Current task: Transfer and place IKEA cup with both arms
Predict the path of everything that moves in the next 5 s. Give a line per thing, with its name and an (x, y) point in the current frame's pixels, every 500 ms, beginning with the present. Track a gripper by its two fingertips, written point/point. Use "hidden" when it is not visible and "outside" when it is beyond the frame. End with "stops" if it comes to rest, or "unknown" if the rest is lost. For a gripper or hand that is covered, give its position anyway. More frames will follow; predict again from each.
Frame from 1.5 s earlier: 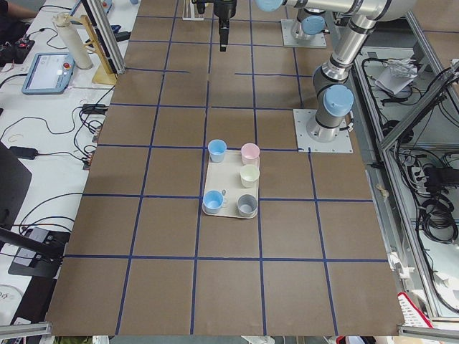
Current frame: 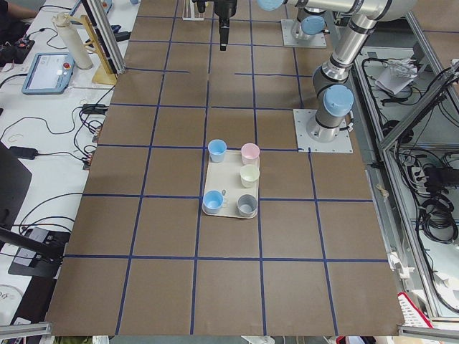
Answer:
robot's right gripper: outside outside outside outside outside outside outside outside (203, 0)/outside outside outside

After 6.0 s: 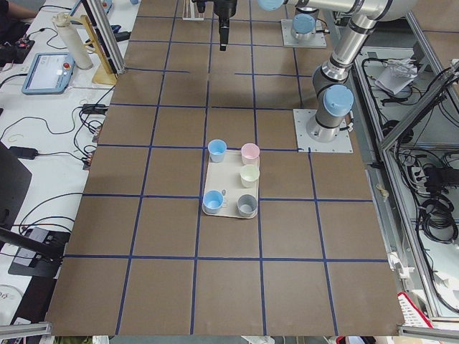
robot's left gripper: (223, 51)/(222, 36) (223, 51)/(222, 36) (222, 52)/(222, 36) (220, 54)/(218, 32) (218, 44)/(213, 20) (221, 25)/(214, 3) (226, 10)/outside (226, 6)/outside (227, 6)/outside outside outside

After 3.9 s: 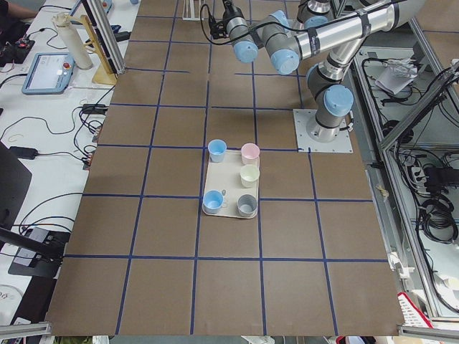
yellow cup: hidden hidden hidden hidden hidden (226, 18) (226, 61) (225, 103) (222, 137) (215, 163) (214, 169)
robot's left gripper: (227, 7)/outside (228, 1)/outside outside outside outside (225, 24)/(225, 23) (227, 71)/(227, 70) (223, 108)/(223, 108) (220, 149)/(220, 148) (212, 170)/(212, 170) (207, 180)/(207, 179)

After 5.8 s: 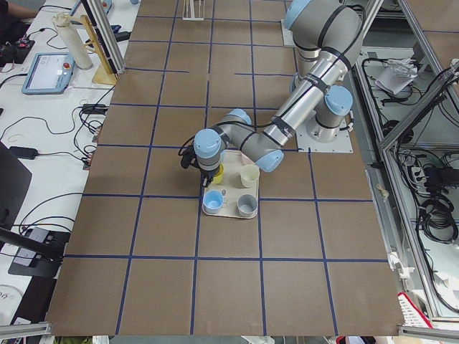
robot's left gripper: (211, 179)/(212, 179) (211, 182)/(213, 176) (208, 184)/(214, 168) (199, 146)/(204, 126) (202, 78)/(204, 61) (216, 52)/(217, 37) (218, 53)/(218, 39) stops

